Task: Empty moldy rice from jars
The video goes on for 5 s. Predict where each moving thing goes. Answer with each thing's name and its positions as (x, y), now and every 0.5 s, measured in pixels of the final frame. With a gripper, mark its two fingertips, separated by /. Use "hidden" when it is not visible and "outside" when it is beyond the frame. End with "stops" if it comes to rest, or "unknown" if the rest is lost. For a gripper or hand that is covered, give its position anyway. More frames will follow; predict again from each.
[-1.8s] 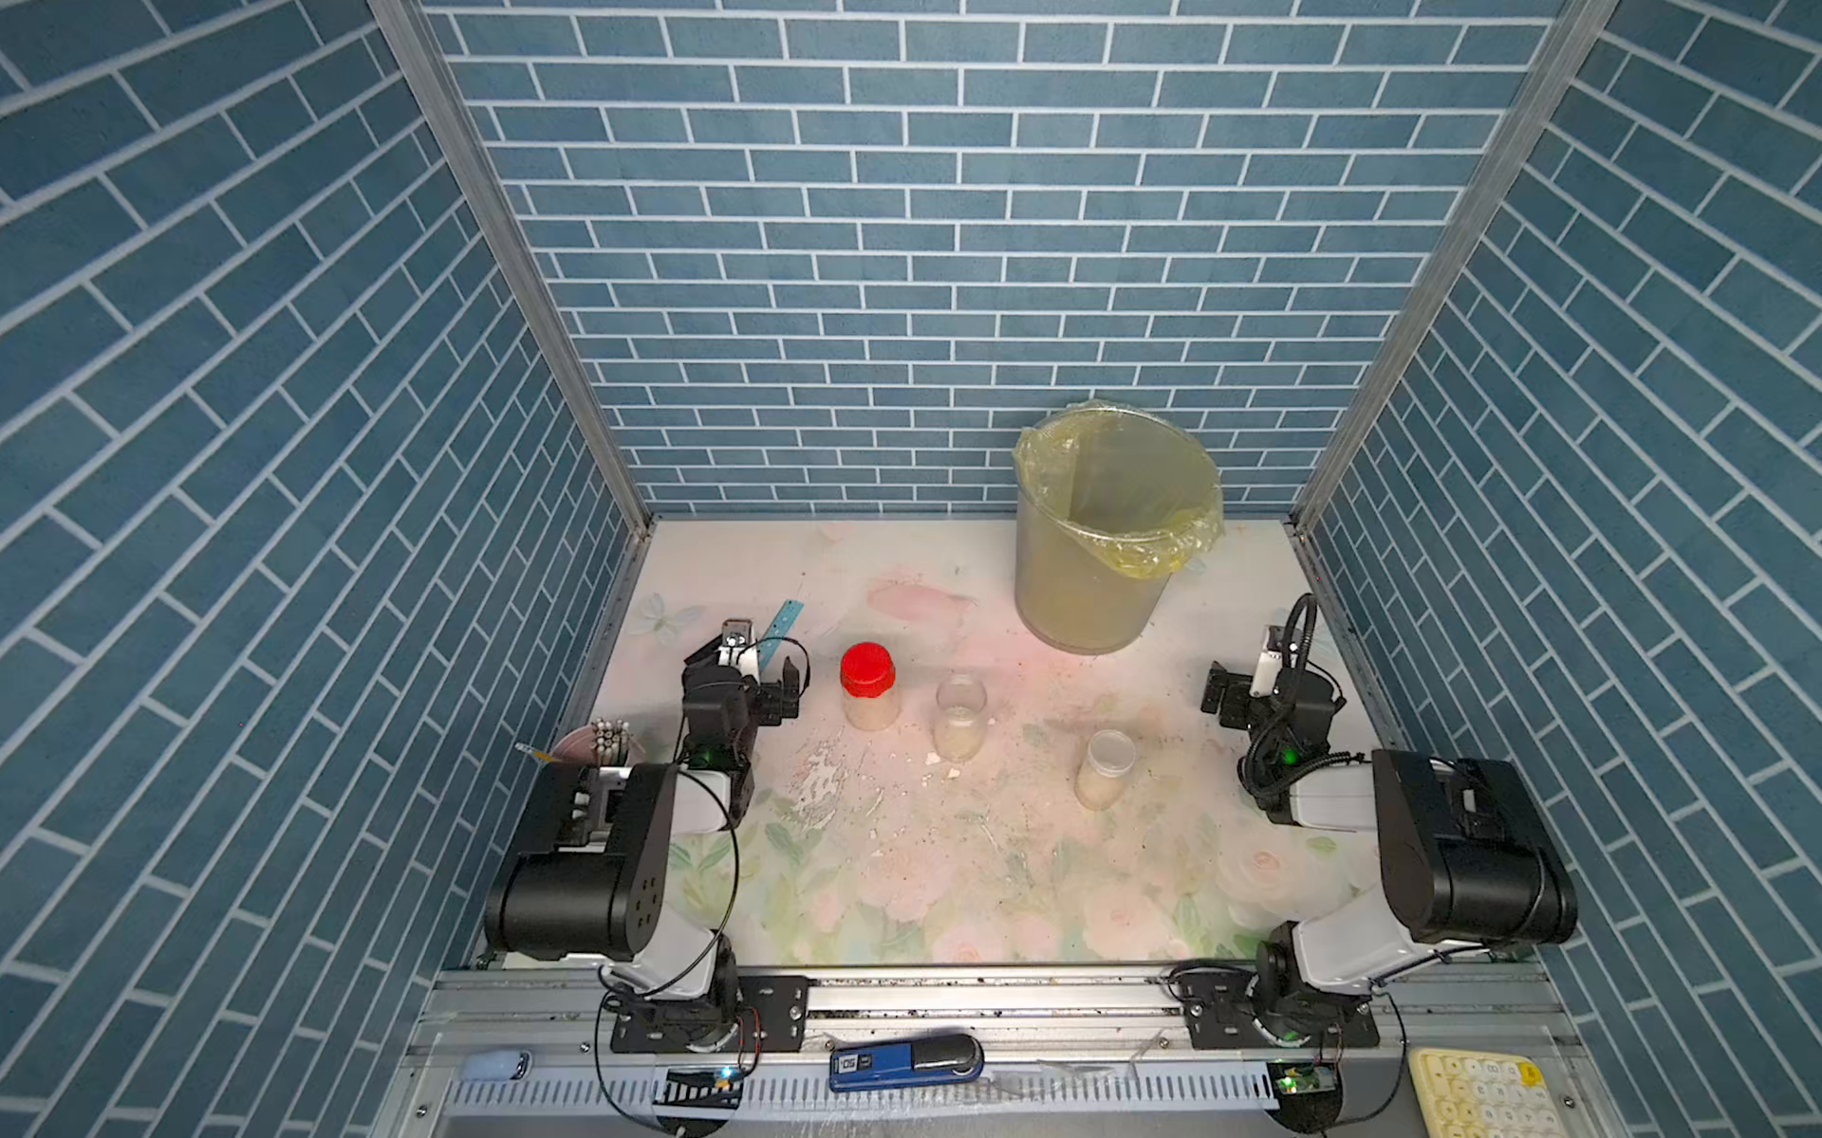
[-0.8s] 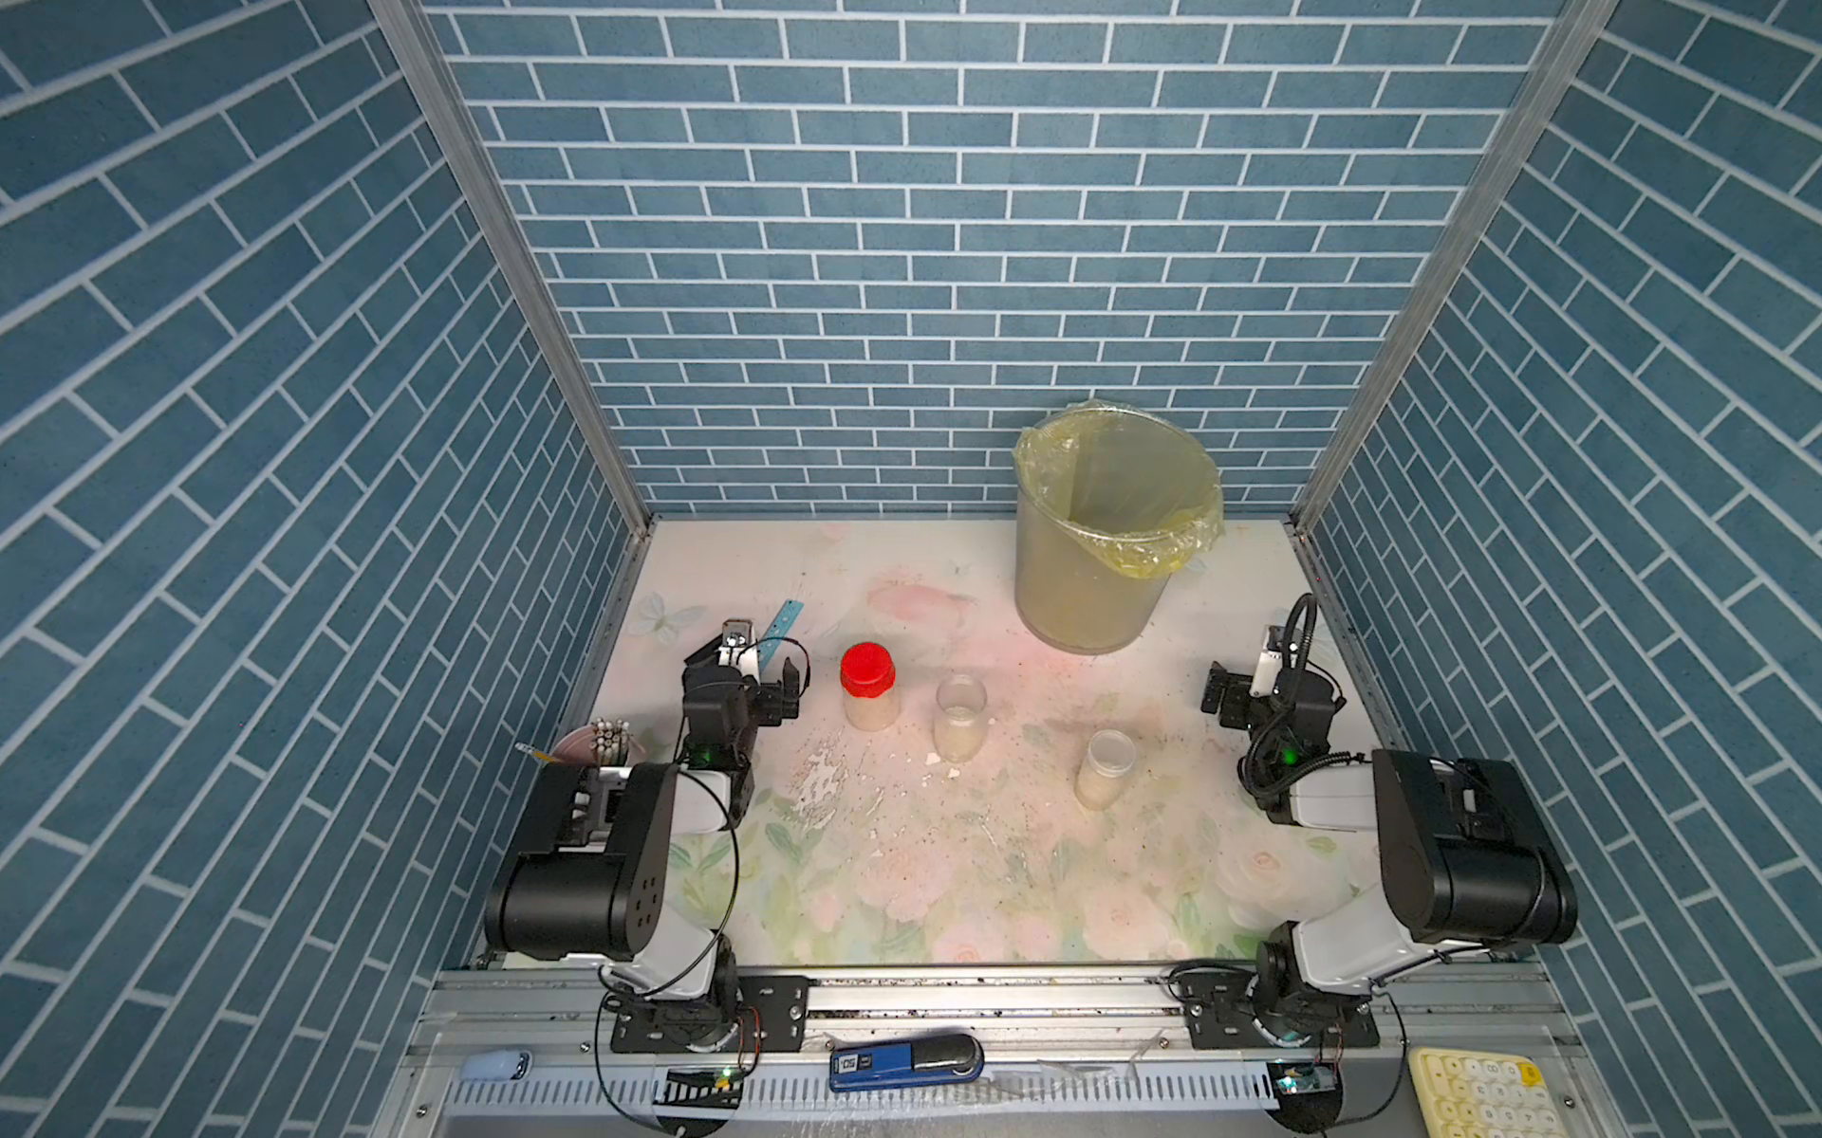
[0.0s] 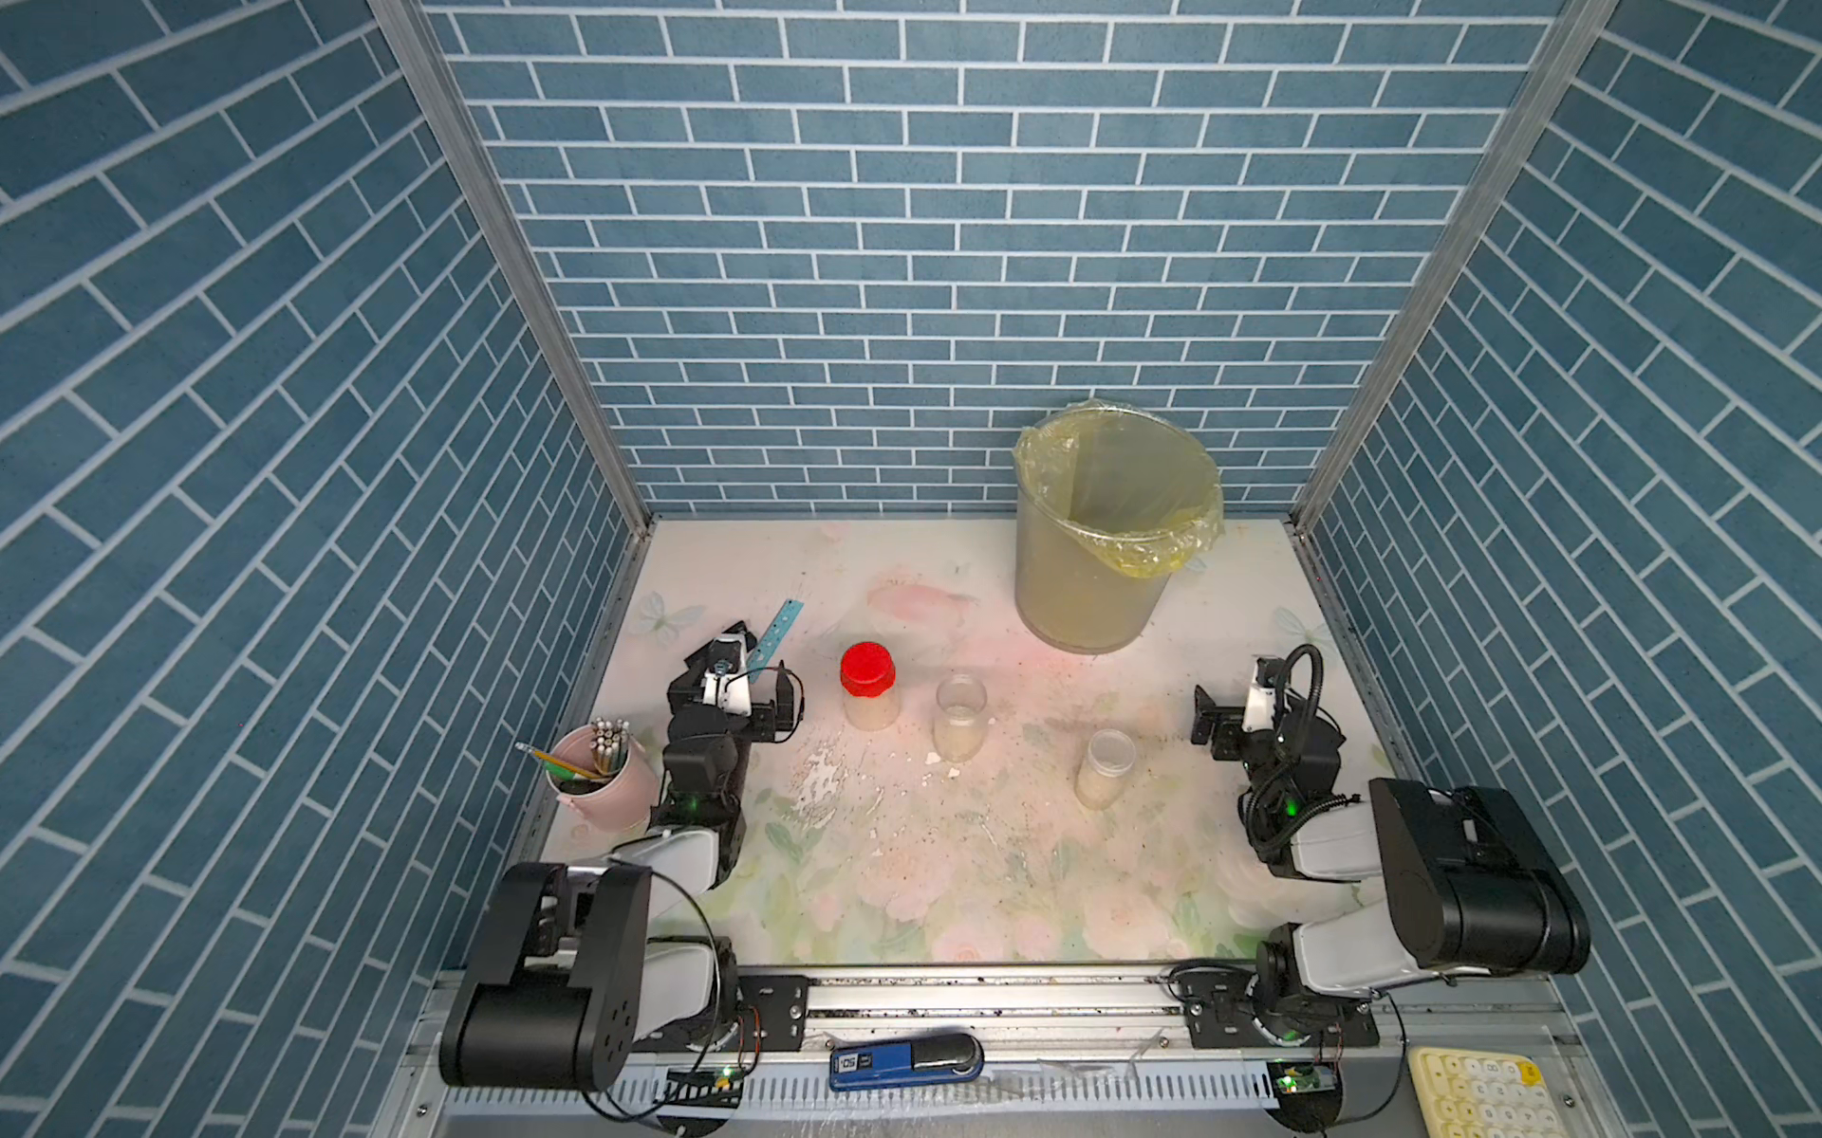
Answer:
clear jar of rice: (1104, 768) (1104, 768) (1104, 768) (1104, 768) (1104, 768) (1104, 768) (1104, 759) (1084, 691) (1066, 669) stops
translucent white jar lid: (1110, 751) (1110, 751) (1110, 751) hidden hidden hidden hidden (1096, 657) stops
robot's left gripper: (707, 663)/(783, 667) (697, 642)/(776, 639) (752, 631)/(825, 630) (860, 667)/(928, 693) (876, 688)/(942, 720) (892, 694)/(957, 732) (919, 691)/(981, 741) (983, 663)/(1034, 731) (1030, 647)/(1072, 719) (1037, 651)/(1072, 713) (1040, 663)/(1063, 704)
robot's right gripper: (1196, 690)/(1266, 690) (1220, 636)/(1292, 645) (1171, 657)/(1239, 671) (1107, 741)/(1180, 742) (1083, 760)/(1147, 754) (1082, 757)/(1128, 753) (1088, 753)/(1131, 750) (1096, 650)/(1136, 655) (1063, 645)/(1097, 651) stops

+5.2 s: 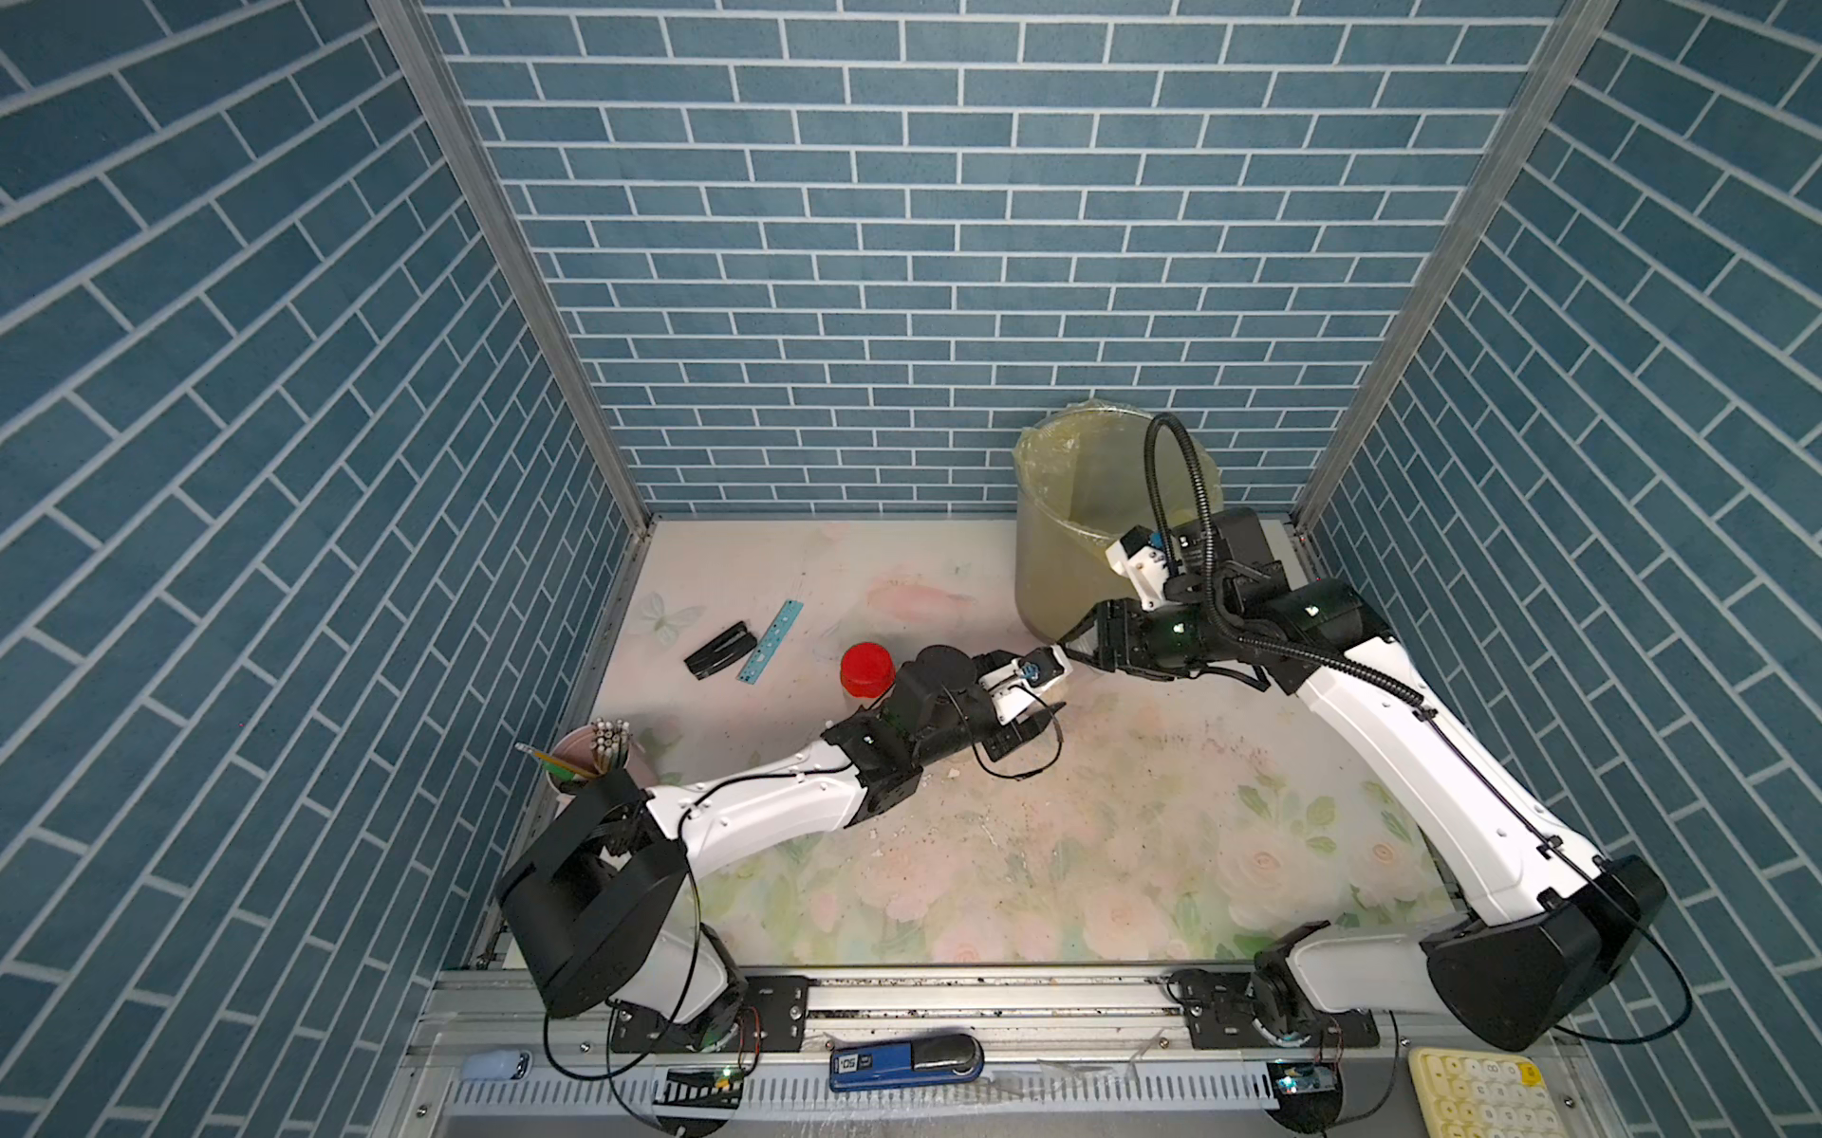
robot's right gripper: (1059, 647)/(1095, 655) (1116, 618)/(1158, 649) (1101, 623)/(1136, 670) (1083, 635)/(1113, 673) (1085, 643)/(1109, 669) (1088, 676)/(1109, 668) (1091, 685)/(1111, 661) (1124, 696)/(1160, 677) (1119, 651)/(1163, 678) (1091, 639)/(1135, 674) (1077, 647)/(1115, 674)

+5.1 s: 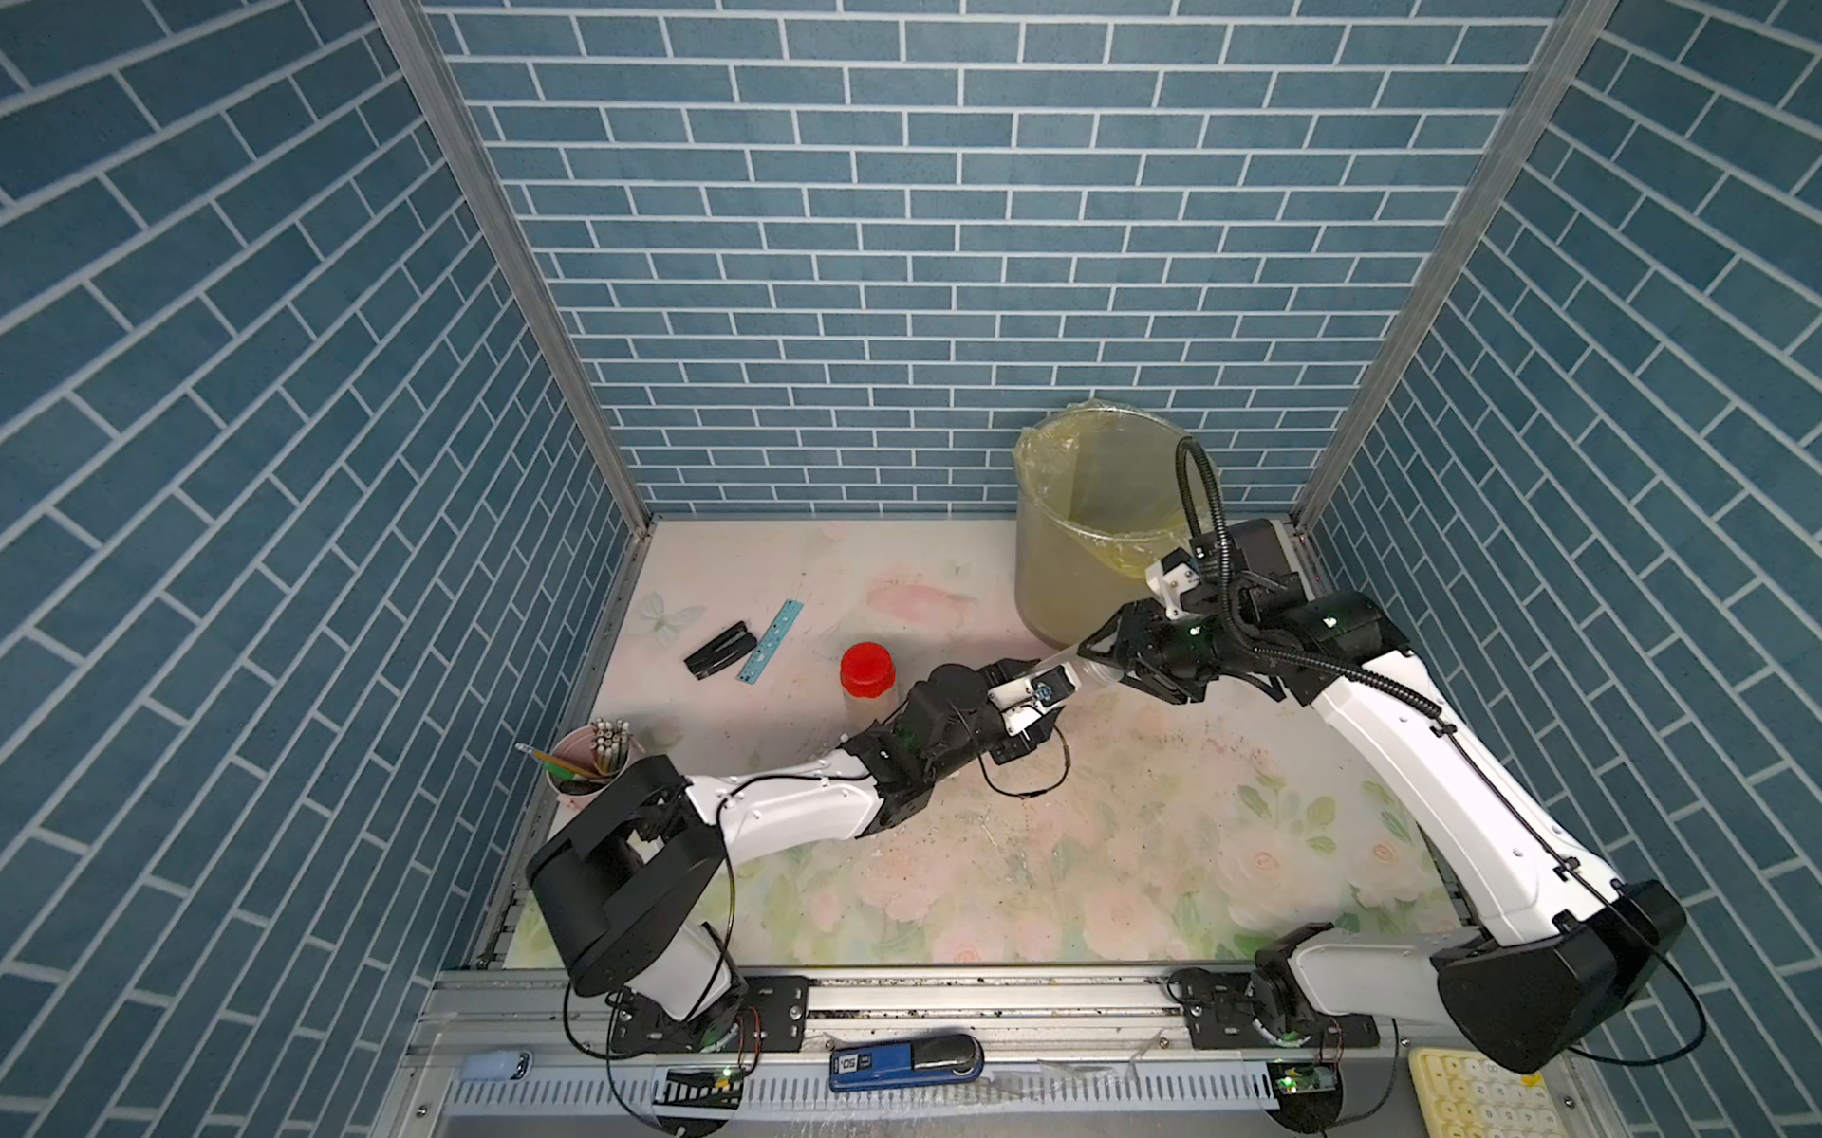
robot's right gripper: (1081, 651)/(1113, 673) (1077, 667)/(1106, 660) (1080, 681)/(1094, 657) (1076, 696)/(1092, 664) (1117, 667)/(1152, 655) (1102, 653)/(1148, 684) (1074, 632)/(1123, 665) (1066, 645)/(1116, 670) (1068, 650)/(1113, 668) (1067, 658)/(1103, 667) (1068, 665)/(1090, 638)

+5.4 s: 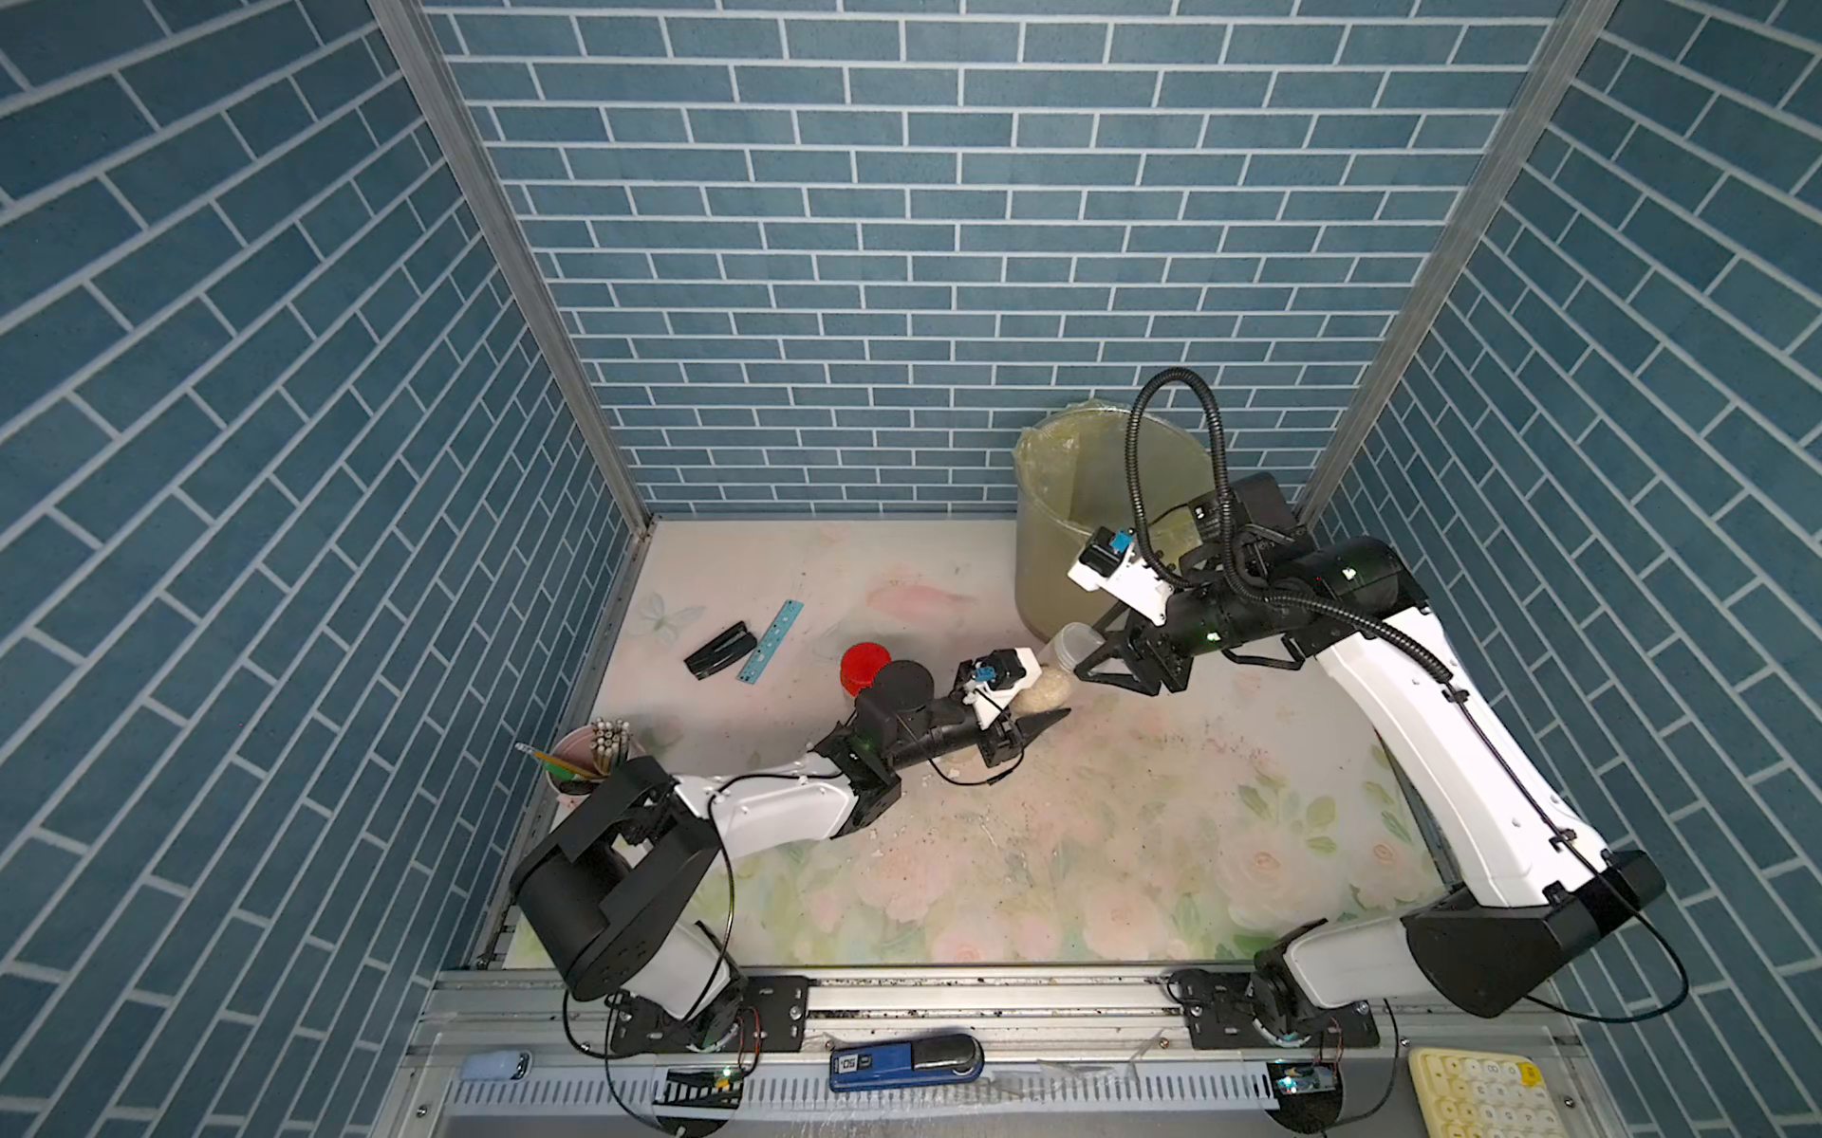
robot's right gripper: (1078, 674)/(1091, 639) (1076, 683)/(1087, 649) (1074, 688)/(1086, 654) (1074, 708)/(1093, 662) (1095, 743)/(1126, 682) (1091, 644)/(1147, 643) (1056, 623)/(1115, 651) (1051, 633)/(1105, 658) (1042, 640)/(1094, 662) (1040, 645)/(1087, 664) (1040, 655)/(1082, 672)

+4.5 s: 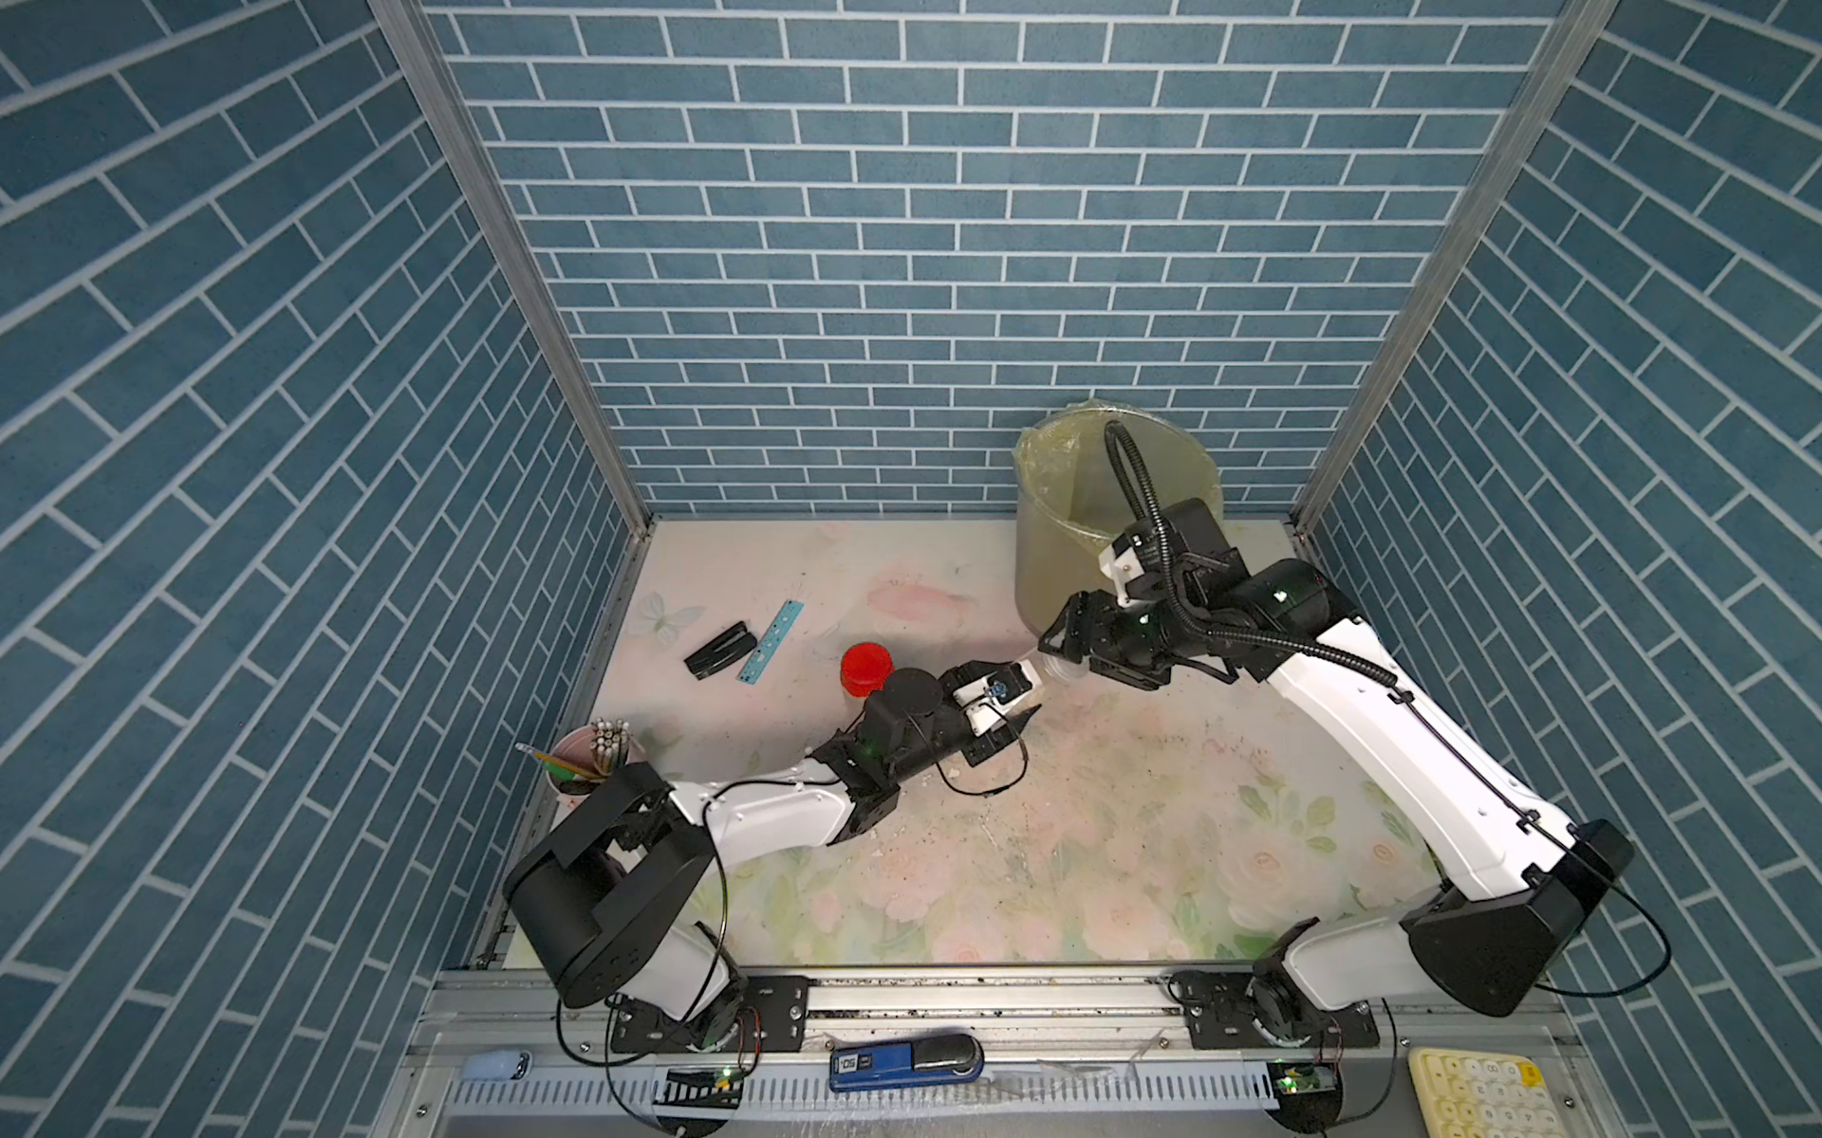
robot's right gripper: (1040, 645)/(1087, 664) (1040, 655)/(1082, 671) (1041, 669)/(1076, 669) (1073, 671)/(1090, 646) (1079, 680)/(1089, 649) (1075, 688)/(1085, 657) (1079, 705)/(1092, 668) (1091, 716)/(1107, 677) (1102, 667)/(1132, 641) (1077, 635)/(1140, 666) (1055, 628)/(1118, 667)

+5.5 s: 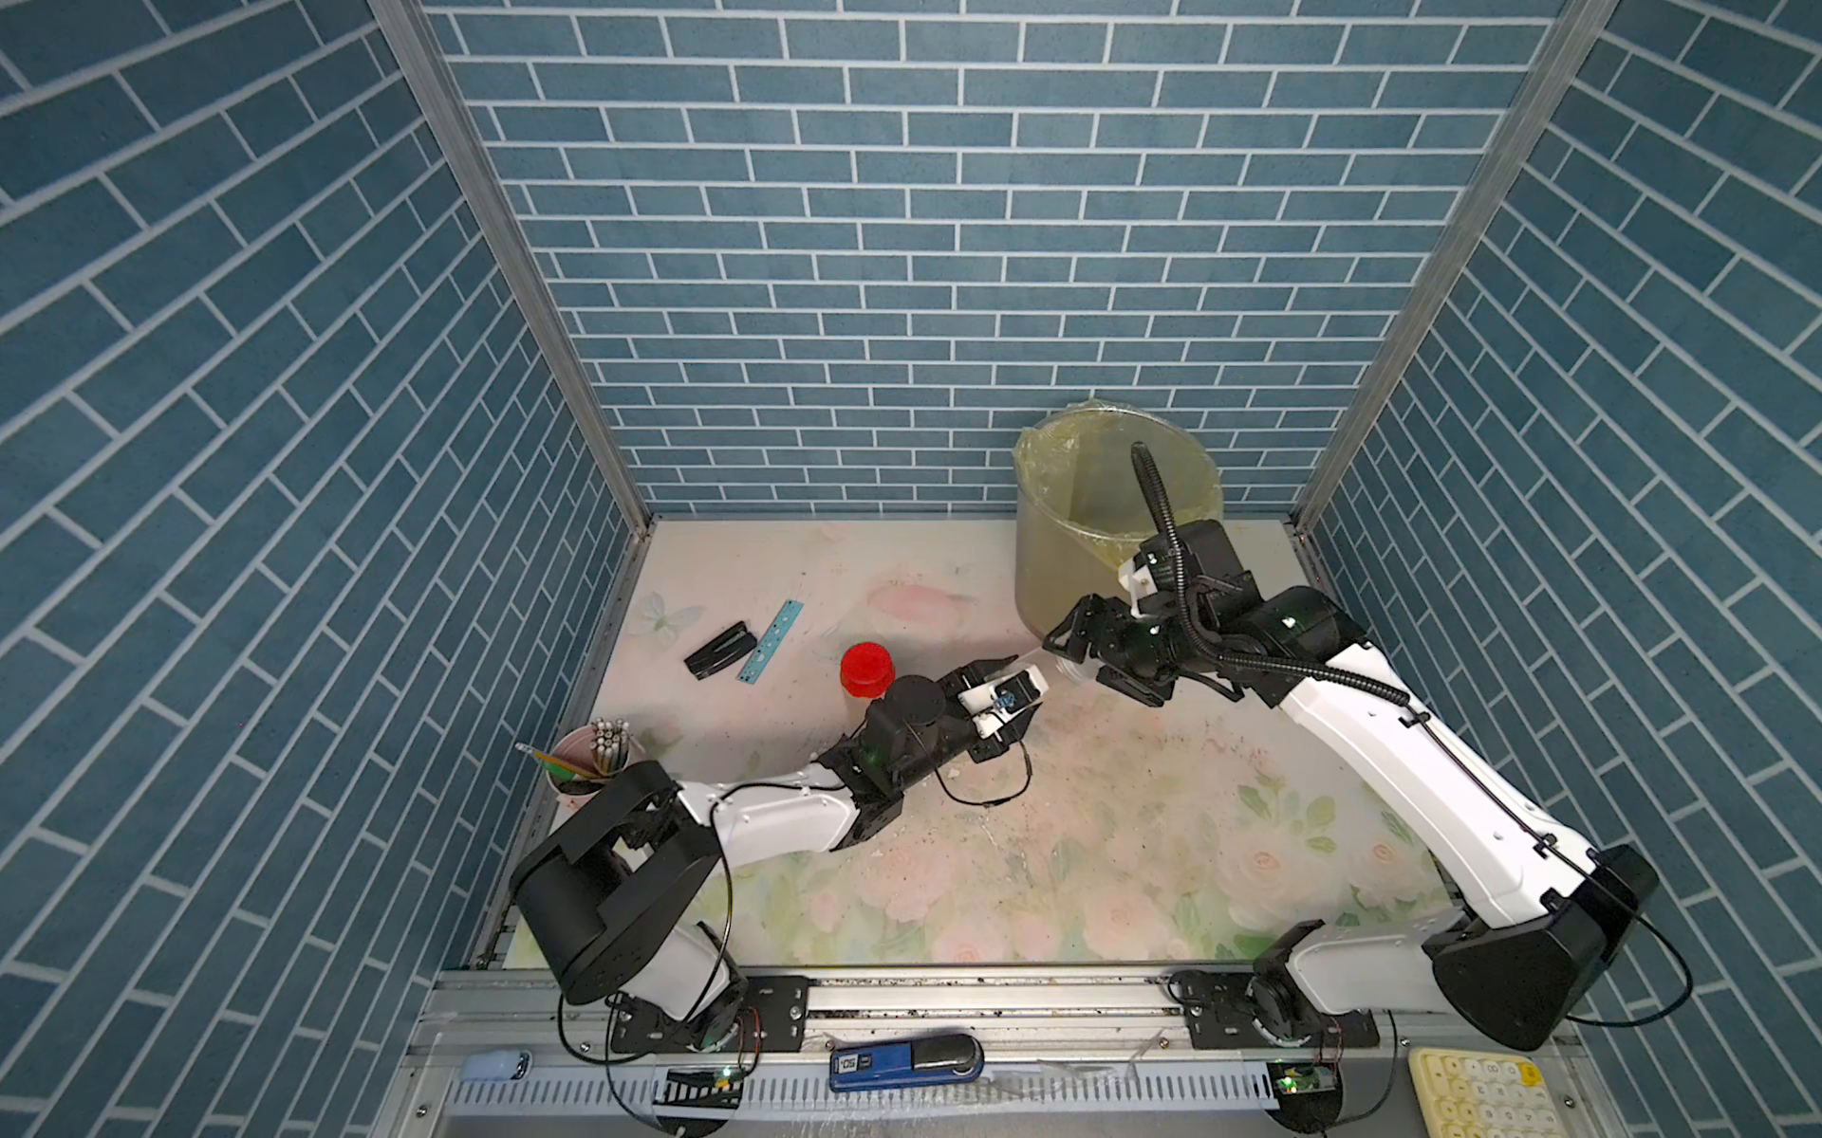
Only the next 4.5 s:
translucent white jar lid: (1070, 660) (1070, 660) (1070, 660) (1070, 658) (1082, 657) (1091, 659) (1101, 670) (1110, 677) stops
robot's left gripper: (1017, 660)/(1041, 699) (1016, 659)/(1040, 698) (1016, 659)/(1040, 698) (1017, 661)/(1041, 700) (1035, 672)/(1057, 714) (1043, 671)/(1065, 713) (1048, 684)/(1067, 726) stops
robot's right gripper: (1045, 643)/(1095, 675) (1042, 647)/(1093, 678) (1047, 643)/(1091, 670) (1053, 650)/(1088, 669) (1072, 676)/(1099, 662) (1091, 677)/(1103, 649) (1100, 697)/(1110, 663) (1107, 704)/(1115, 663) stops

